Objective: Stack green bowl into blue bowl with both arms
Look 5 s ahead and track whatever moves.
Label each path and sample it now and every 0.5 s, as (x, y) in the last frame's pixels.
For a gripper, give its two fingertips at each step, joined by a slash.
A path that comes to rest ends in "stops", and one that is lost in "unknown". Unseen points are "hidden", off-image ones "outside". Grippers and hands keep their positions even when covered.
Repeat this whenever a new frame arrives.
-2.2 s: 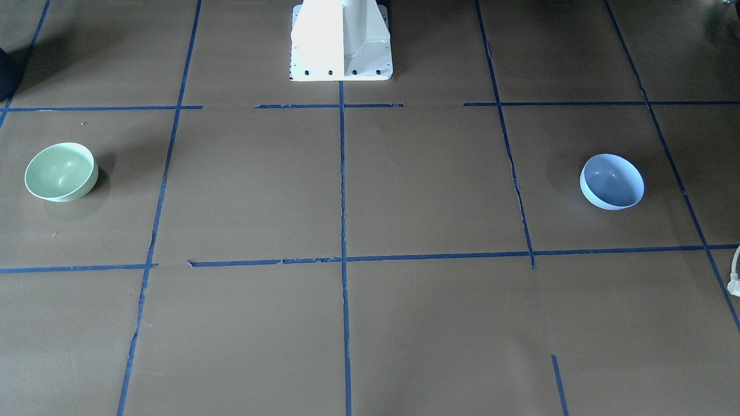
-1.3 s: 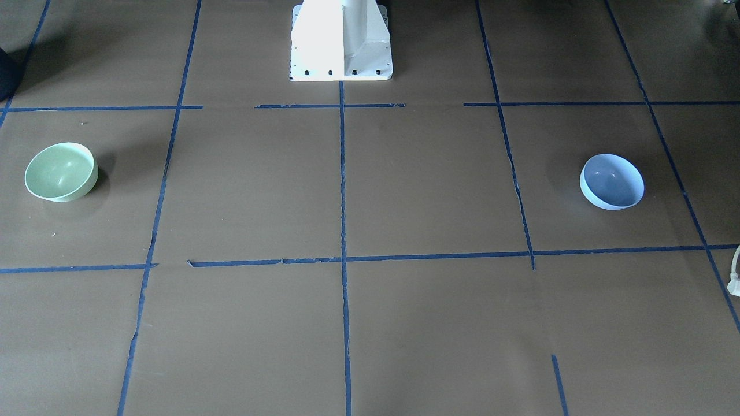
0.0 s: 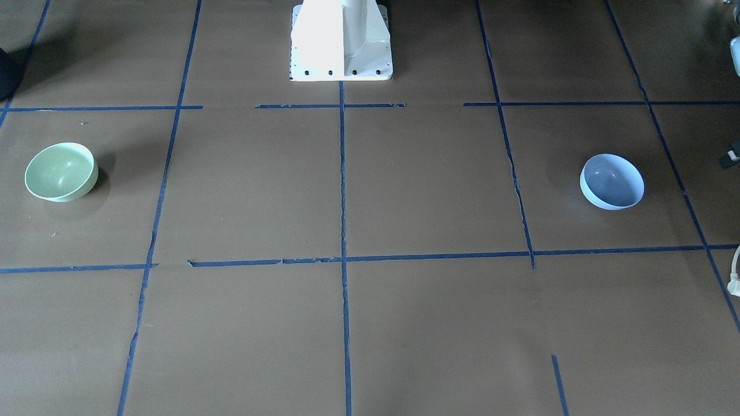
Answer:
blue bowl: (612, 181) (612, 181) (612, 181) (588, 184) (556, 187) (525, 190) (426, 180) (349, 171) (346, 173) stops
robot's left gripper: outside/(723, 165) (669, 173)/(639, 177) (645, 177)/(615, 183) (631, 181)/(617, 184) (606, 176)/(604, 176) (550, 187)/(549, 187) (431, 183)/(429, 183) (369, 167)/(367, 168) (370, 169)/(363, 170) (400, 172)/(364, 177) (450, 156)/(410, 161)

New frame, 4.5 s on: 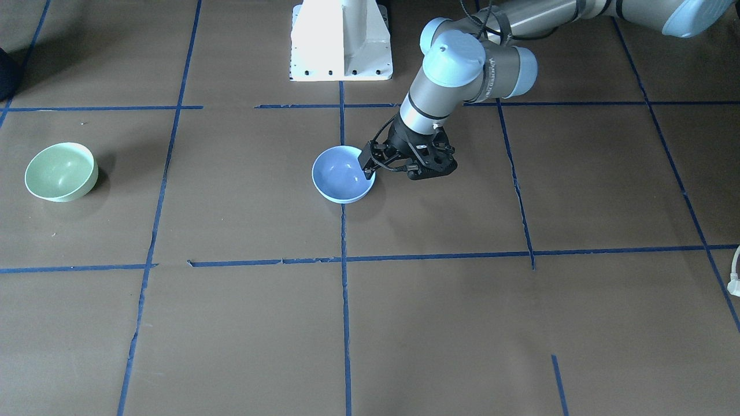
green bowl: (61, 172) (61, 172) (61, 172) (61, 172) (61, 172) (79, 175) (111, 177) (218, 167) (324, 158) (342, 161) (343, 167)
robot's left gripper: (400, 172)/(364, 177) (450, 156)/(410, 161) (473, 146)/(432, 150) (477, 144)/(436, 149) (479, 145)/(439, 150) (486, 148)/(445, 152) (545, 159)/(503, 159) (619, 167)/(573, 164) (635, 170)/(588, 167) stops
robot's right gripper: outside outside (12, 174)/outside (41, 172)/(3, 173) (39, 175)/(16, 176) (34, 175)/(32, 176) (92, 190)/(90, 190) (232, 188)/(230, 188) (308, 165)/(306, 166) (316, 160)/(314, 160) (321, 159)/(313, 159)

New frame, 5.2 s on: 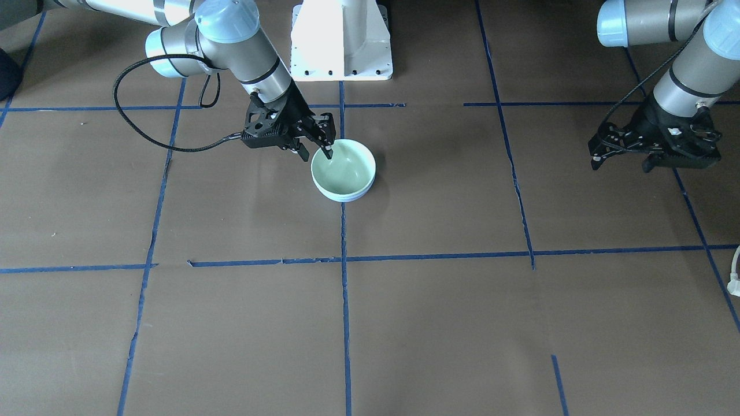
robot's left gripper: (638, 170)/(591, 168) (644, 172)/(597, 169) (708, 174)/(661, 169) outside/(739, 167) outside outside stops
robot's right gripper: (325, 158)/(307, 160) (318, 166)/(280, 169) (241, 196)/(198, 202) (97, 213)/(46, 226) outside outside outside outside stops

